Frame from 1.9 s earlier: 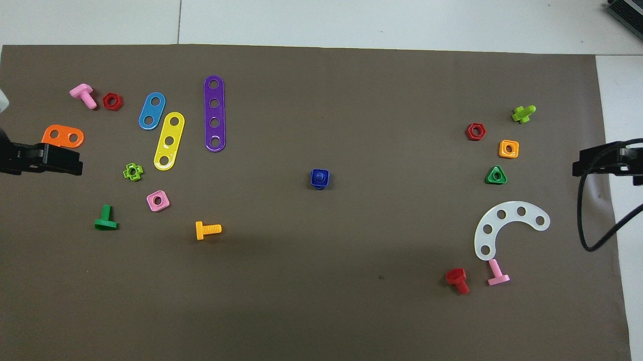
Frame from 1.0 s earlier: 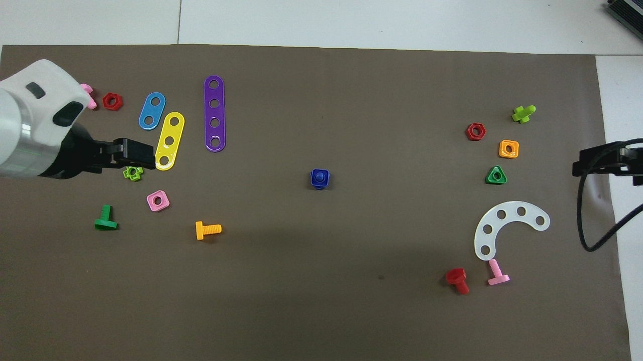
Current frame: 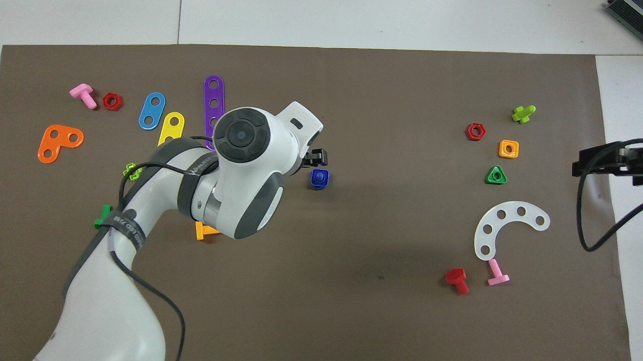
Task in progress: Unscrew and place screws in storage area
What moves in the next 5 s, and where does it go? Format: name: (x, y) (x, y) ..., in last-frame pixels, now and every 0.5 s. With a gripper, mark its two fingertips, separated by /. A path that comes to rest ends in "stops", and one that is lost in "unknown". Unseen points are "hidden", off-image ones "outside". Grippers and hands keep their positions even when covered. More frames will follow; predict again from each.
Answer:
blue square nut: (320, 178) (320, 178) hidden hidden hidden hidden (291, 153) (216, 161) (210, 181) stops
robot's left gripper: (314, 162)/(279, 164) (331, 163)/(299, 162) (332, 169)/(302, 167) (332, 177)/(307, 173) (329, 179)/(312, 177) (327, 176)/(309, 174) (298, 151)/(279, 153) (223, 158)/(205, 156) (221, 179)/(199, 175) (211, 172)/(175, 167) (121, 179)/(80, 176)
robot's right gripper: (633, 179)/(576, 170) (632, 179)/(576, 171) (630, 181)/(574, 172) (630, 181)/(574, 173) (629, 182)/(573, 174) (629, 182)/(573, 174) (623, 178)/(568, 170) (514, 151)/(464, 147) (362, 151)/(322, 147) (333, 168)/(299, 166) (330, 173)/(308, 172)

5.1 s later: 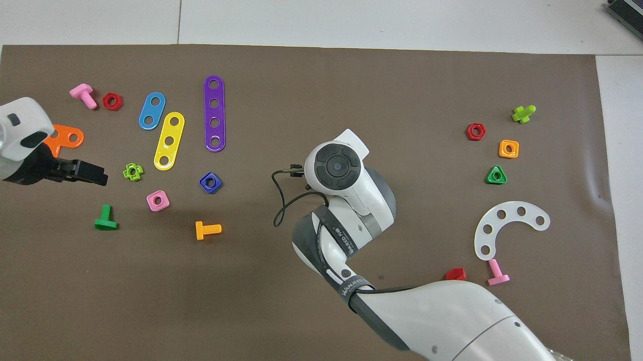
blue screw: hidden hidden hidden hidden (424, 152) (441, 164) (458, 176) (463, 179) stops
robot's left gripper: (105, 180)/(63, 177) (58, 195)/(5, 193) (60, 193)/(2, 192) (59, 189)/(0, 188) (59, 186)/(1, 186) stops
robot's right gripper: (329, 172)/(309, 172) (326, 174)/(308, 174) (321, 174)/(314, 174) (350, 151)/(343, 150) (439, 145)/(431, 145) (472, 164)/(465, 164) (470, 175)/(463, 175) (498, 160)/(464, 161) (570, 165)/(525, 161) outside/(604, 178) outside/(588, 179)

